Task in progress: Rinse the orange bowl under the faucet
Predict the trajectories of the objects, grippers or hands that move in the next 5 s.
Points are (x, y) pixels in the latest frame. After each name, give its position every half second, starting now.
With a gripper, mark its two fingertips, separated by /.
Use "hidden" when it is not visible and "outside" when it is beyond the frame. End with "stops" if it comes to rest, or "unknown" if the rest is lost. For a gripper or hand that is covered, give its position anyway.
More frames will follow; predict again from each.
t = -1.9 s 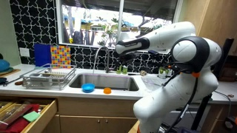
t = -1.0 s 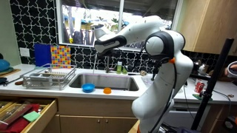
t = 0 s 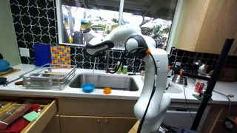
metal gooseneck faucet: (103, 58) (103, 58) (103, 58) (103, 58) (104, 58) (106, 58) (106, 59) stops
gripper: (102, 58)/(94, 57) (97, 59)/(91, 56) (100, 58)/(93, 55) (102, 58)/(95, 55) (106, 58)/(99, 56) (110, 57)/(103, 57) (113, 57)/(107, 57) (107, 61)/(101, 61) (102, 66)/(95, 65) (102, 67)/(95, 66) (107, 72)/(97, 73)

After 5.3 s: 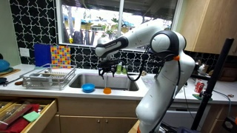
small orange bowl: (107, 91) (107, 91) (107, 91) (107, 91) (107, 91) (107, 91) (107, 88) (107, 85) (107, 82) (107, 79) (105, 78)
gripper: (113, 77)/(104, 79) (116, 83)/(107, 86) (116, 87)/(108, 90) (115, 88)/(107, 91) (113, 89)/(105, 92) (112, 90)/(104, 92) (110, 90)/(104, 91) (110, 84)/(103, 85) (110, 82)/(104, 83) (110, 79)/(104, 79) (108, 79)/(103, 79)

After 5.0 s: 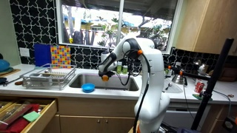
small orange bowl: (105, 78) (104, 78) (103, 79) (103, 79) (103, 79) (103, 78) (104, 78) (105, 81) (106, 85) (106, 90) (105, 91)
gripper: (108, 79)/(103, 79) (107, 79)/(101, 79) (107, 79)/(101, 79) (107, 79)/(101, 79) (106, 80)/(100, 80) (106, 79)/(99, 79) (108, 78)/(102, 77) (108, 82)/(102, 82) (110, 85)/(104, 86) (109, 88)/(104, 90) (109, 87)/(102, 89)

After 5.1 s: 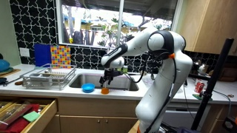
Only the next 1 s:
gripper: (108, 85)/(102, 87) (110, 75)/(102, 76) (110, 72)/(101, 71)

